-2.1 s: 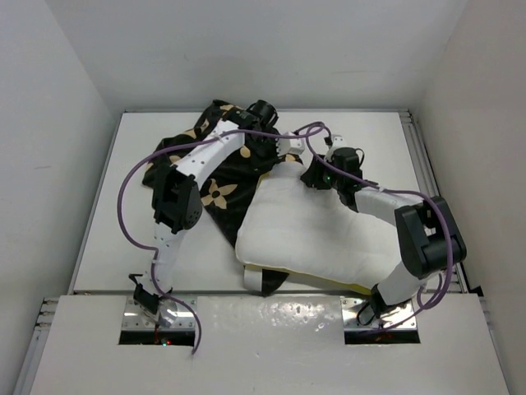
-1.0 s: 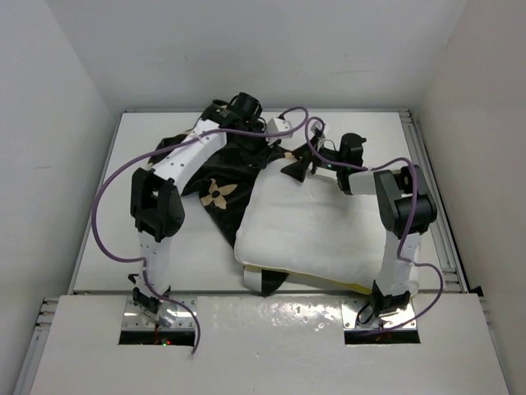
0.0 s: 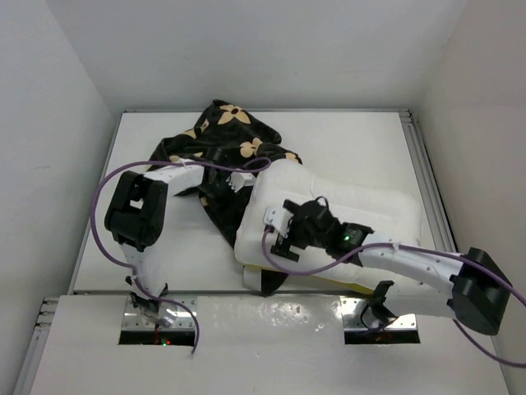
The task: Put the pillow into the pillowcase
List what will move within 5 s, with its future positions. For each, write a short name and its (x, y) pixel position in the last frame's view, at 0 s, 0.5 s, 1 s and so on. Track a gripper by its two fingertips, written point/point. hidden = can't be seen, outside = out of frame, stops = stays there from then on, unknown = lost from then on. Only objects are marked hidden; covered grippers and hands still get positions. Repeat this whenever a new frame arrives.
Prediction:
white pillow with yellow edge: (322, 229) (322, 229) (311, 226) (330, 215) (330, 216) (332, 216) (332, 216) (332, 216) (331, 218) (326, 221) (321, 223)
black pillowcase with tan flowers: (222, 173) (223, 173) (213, 174) (212, 184) (211, 184) (211, 184) (211, 184) (211, 184) (211, 182) (209, 168) (209, 172)
left gripper: (220, 207)/(228, 198) (217, 213)/(222, 209) (202, 209)/(206, 207) (186, 205)/(190, 203) (227, 202)/(235, 196) (224, 225)/(235, 219) (226, 226)/(233, 222) (226, 225)/(230, 222) (226, 221)/(230, 219) (222, 190)/(226, 186) (223, 202)/(227, 199)
right gripper: (272, 252)/(286, 202) (262, 291)/(258, 221) (238, 252)/(237, 242) (279, 229)/(278, 223) (277, 223)/(277, 218) (280, 228)/(280, 223) (280, 228)/(280, 223) (279, 228)/(279, 223) (278, 229)/(278, 224) (272, 234)/(272, 229) (264, 235)/(264, 230)

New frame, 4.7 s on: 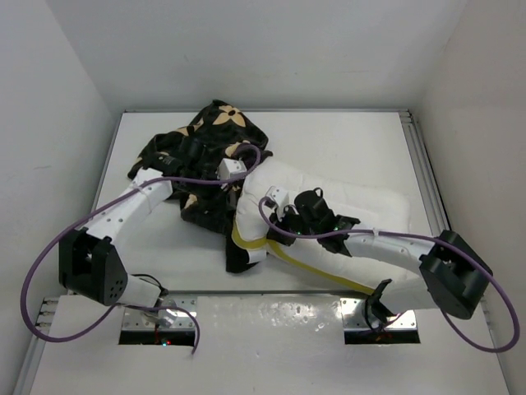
white pillow with yellow edge: (322, 223) (319, 223) (316, 223) (311, 226) (308, 226) (308, 227) (307, 228) (306, 230) (305, 232) (302, 231) (298, 232)
black pillowcase with tan flowers: (209, 170) (208, 173) (208, 174) (207, 174) (206, 181) (206, 182) (206, 183) (207, 186) stops
left gripper: (224, 199)/(228, 196) (223, 205)/(227, 202) (224, 210)/(228, 207) (227, 208)/(231, 204) (226, 203)/(233, 198) (230, 188)/(239, 181) (236, 175)/(248, 166) (247, 168)/(265, 155) (257, 162)/(278, 147) (255, 160)/(261, 155) (257, 148)/(262, 145)
right gripper: (268, 237)/(268, 232) (260, 233)/(260, 228) (252, 228)/(252, 223) (249, 221)/(254, 221) (260, 216)/(275, 226) (275, 212)/(292, 214) (285, 205)/(303, 203) (283, 193)/(295, 191) (281, 182)/(287, 180) (279, 180)/(283, 177) (279, 180)/(282, 176)

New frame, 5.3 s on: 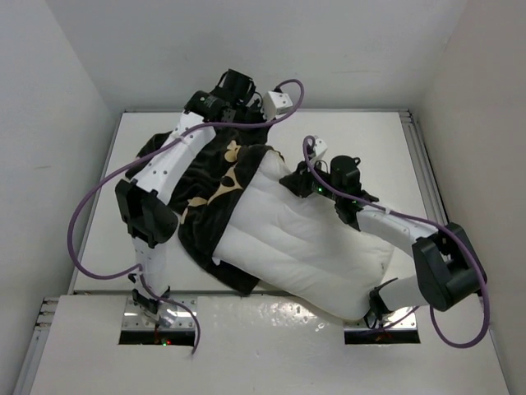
white pillow with yellow edge: (298, 233) (298, 233) (296, 233) (293, 234) (294, 233) (296, 231) (296, 230) (296, 230) (293, 230) (287, 194) (281, 204)
black pillowcase with tan flowers: (205, 189) (205, 190) (205, 189) (206, 186) (216, 178) (226, 171) (228, 168) (228, 168) (228, 164) (226, 155) (212, 162)
left gripper: (258, 142)/(263, 140) (252, 158)/(274, 141) (243, 181)/(262, 165) (252, 156)/(258, 153) (246, 155)/(257, 147) (241, 154)/(256, 142) (179, 184)/(191, 180) (194, 214)/(206, 207) (202, 211)/(207, 208) (215, 193)/(220, 190) (215, 214)/(220, 210)
right gripper: (279, 182)/(283, 179) (276, 180)/(279, 177) (274, 180)/(277, 177) (269, 179)/(274, 176) (286, 178)/(297, 177) (303, 176)/(320, 178) (294, 209)/(312, 202) (253, 250)/(235, 230) (243, 227)/(241, 221) (249, 175)/(252, 170) (234, 208)/(252, 210)

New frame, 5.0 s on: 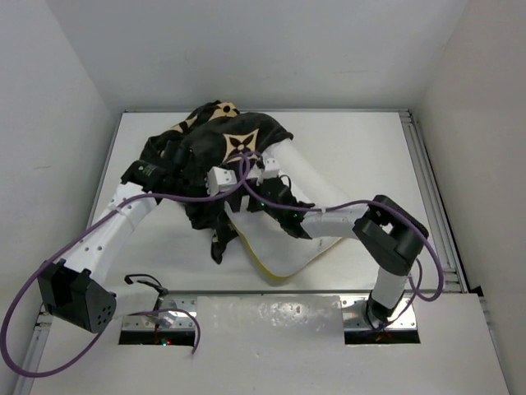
white pillow with yellow edge: (281, 204) (284, 206) (285, 208) (289, 214) (273, 223) (272, 201) (271, 194) (264, 224) (262, 242) stops
black pillowcase with tan flowers: (212, 162) (210, 164) (209, 164) (210, 163) (216, 162) (236, 137) (238, 133) (223, 165) (221, 176) stops
left gripper: (215, 214)/(220, 211) (236, 177)/(251, 166) (256, 168)/(273, 152) (270, 159)/(275, 155) (272, 168)/(277, 165) (272, 168)/(277, 164) (260, 158)/(265, 154) (247, 163)/(255, 159) (246, 211)/(260, 204) (261, 206)/(275, 199) (283, 194)/(290, 188)
right gripper: (233, 209)/(252, 211) (292, 186)/(305, 199) (316, 209)/(336, 213) (298, 188)/(324, 195) (281, 189)/(290, 189) (289, 179)/(292, 176) (290, 179)/(293, 176) (279, 193)/(289, 193) (288, 214)/(312, 220) (280, 236)/(307, 240) (279, 236)/(298, 239)

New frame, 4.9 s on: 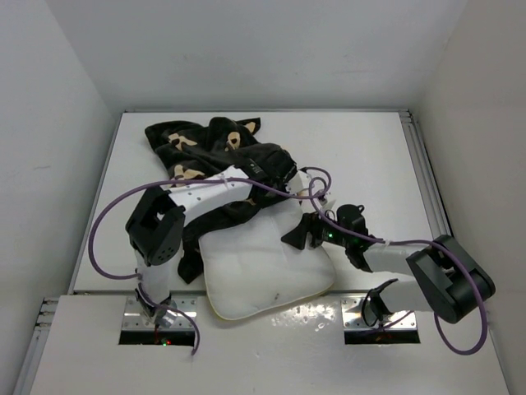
white pillow with yellow edge: (261, 245) (256, 241) (260, 199) (278, 192) (272, 184) (243, 196) (231, 204) (231, 204) (232, 200) (235, 193) (240, 54)
black pillowcase with tan flowers: (220, 178) (220, 175) (276, 148) (309, 142) (284, 136) (257, 141) (252, 145) (252, 145) (254, 142) (257, 137) (259, 95)
left gripper: (283, 197)/(290, 190) (283, 184)/(288, 180) (280, 186)/(285, 182) (263, 180)/(268, 176) (252, 167)/(258, 163) (248, 179)/(258, 173) (249, 194)/(263, 185) (183, 171)/(198, 169) (169, 161)/(179, 161) (189, 161)/(194, 159) (172, 94)/(173, 89)
right gripper: (281, 239)/(306, 245) (272, 224)/(277, 222) (289, 200)/(292, 196) (307, 192)/(311, 188) (294, 173)/(307, 174) (301, 198)/(321, 207) (304, 231)/(325, 241) (291, 216)/(301, 214) (287, 200)/(292, 194) (290, 186)/(294, 181) (330, 68)/(332, 64)

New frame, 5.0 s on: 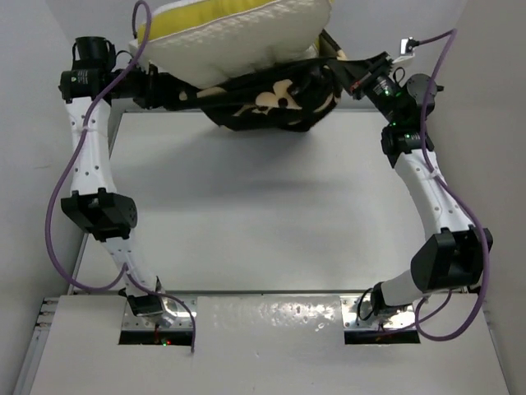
white pillow with yellow edge: (240, 51) (265, 75) (261, 50) (262, 49) (263, 68) (260, 97) (263, 50) (257, 62) (256, 63) (252, 84) (237, 66)
black pillowcase with tan flowers: (259, 94) (257, 125) (262, 94) (259, 96) (259, 124) (260, 141) (263, 90) (256, 111) (264, 110) (257, 133) (242, 110)
left gripper: (172, 93)/(173, 88) (166, 86)/(167, 81) (155, 51)/(155, 46) (136, 42)/(136, 36) (154, 70)/(155, 64) (163, 104)/(163, 98) (134, 40)/(134, 34) (152, 59)/(152, 53) (153, 56)/(153, 51) (158, 97)/(159, 92) (144, 51)/(145, 46)
right gripper: (330, 66)/(333, 62) (338, 87)/(339, 83) (353, 26)/(355, 21) (365, 34)/(367, 29) (351, 70)/(353, 65) (347, 106)/(349, 102) (375, 32)/(378, 28) (357, 38)/(359, 33) (359, 33)/(361, 28) (335, 85)/(336, 81) (319, 40)/(321, 36)

